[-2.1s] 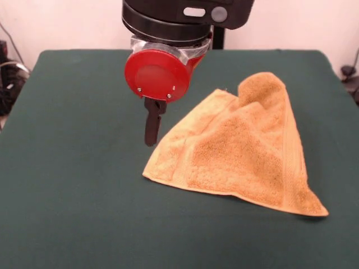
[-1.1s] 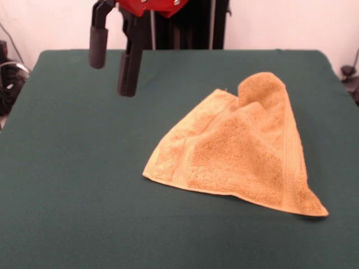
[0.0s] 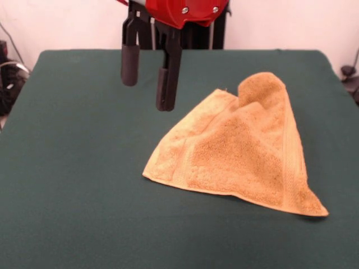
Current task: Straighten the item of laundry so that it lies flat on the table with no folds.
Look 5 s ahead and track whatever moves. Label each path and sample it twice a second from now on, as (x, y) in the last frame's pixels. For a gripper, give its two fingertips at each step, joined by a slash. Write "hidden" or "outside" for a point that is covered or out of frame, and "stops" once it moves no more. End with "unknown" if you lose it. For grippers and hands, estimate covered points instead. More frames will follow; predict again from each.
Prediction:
gripper: (153, 105)/(128, 85) (124, 112)/(102, 92) (129, 112)/(104, 92) (134, 84)/(106, 65) (131, 59)/(104, 42) (134, 47)/(110, 31) (144, 46)/(135, 31) (159, 45)/(165, 31) (171, 51)/(186, 40) (164, 53)/(184, 43) (146, 44)/(172, 36)

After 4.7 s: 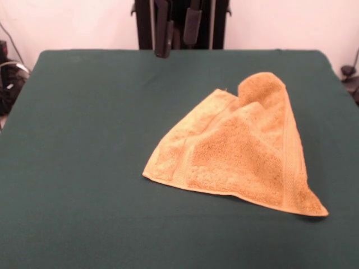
gripper: (157, 51)/(179, 41) (139, 41)/(167, 34) (137, 51)/(169, 45) (190, 51)/(221, 45) (214, 47)/(243, 42) (205, 52)/(234, 46) (196, 56)/(225, 50) (192, 58)/(219, 52) (184, 53)/(211, 48) (193, 48)/(219, 43) (196, 47)/(221, 41)

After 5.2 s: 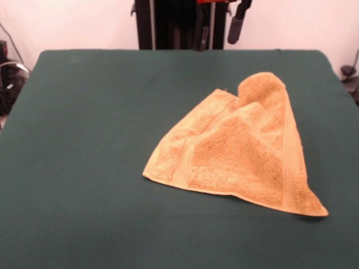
gripper: (197, 46)/(222, 40) (191, 42)/(216, 37) (186, 38)/(213, 35) (178, 31)/(207, 30) (182, 30)/(212, 29) (193, 33)/(223, 31) (198, 33)/(228, 31) (198, 33)/(228, 31) (195, 34)/(225, 33) (143, 37)/(173, 36) (99, 43)/(127, 38)

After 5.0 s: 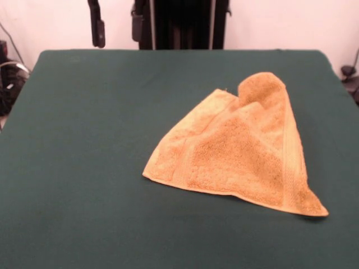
gripper: (99, 43)/(127, 38) (113, 54)/(138, 46) (132, 64)/(155, 55) (139, 71)/(159, 60) (136, 76)/(155, 64) (131, 74)/(148, 61) (128, 77)/(137, 62) (132, 84)/(130, 68) (116, 85)/(107, 70) (103, 85)/(87, 71) (107, 107)/(85, 93)

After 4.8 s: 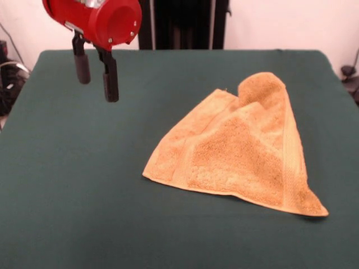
gripper: (105, 97)/(86, 83) (107, 112)/(84, 100) (118, 132)/(93, 121) (126, 135)/(97, 128) (122, 128)/(92, 124) (120, 125)/(88, 123) (115, 125)/(82, 125) (113, 124)/(80, 124) (106, 114)/(72, 114) (108, 106)/(72, 105) (121, 107)/(85, 107)

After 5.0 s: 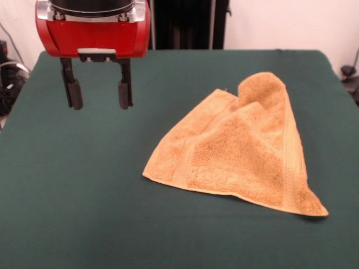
gripper: (121, 107)/(85, 107) (128, 107)/(93, 107) (130, 107)/(94, 107) (130, 107)/(94, 107) (130, 107)/(94, 107) (136, 108)/(101, 109) (161, 113)/(126, 114) (178, 113)/(143, 115) (182, 113)/(148, 115) (186, 113)/(152, 115) (191, 112)/(156, 114)

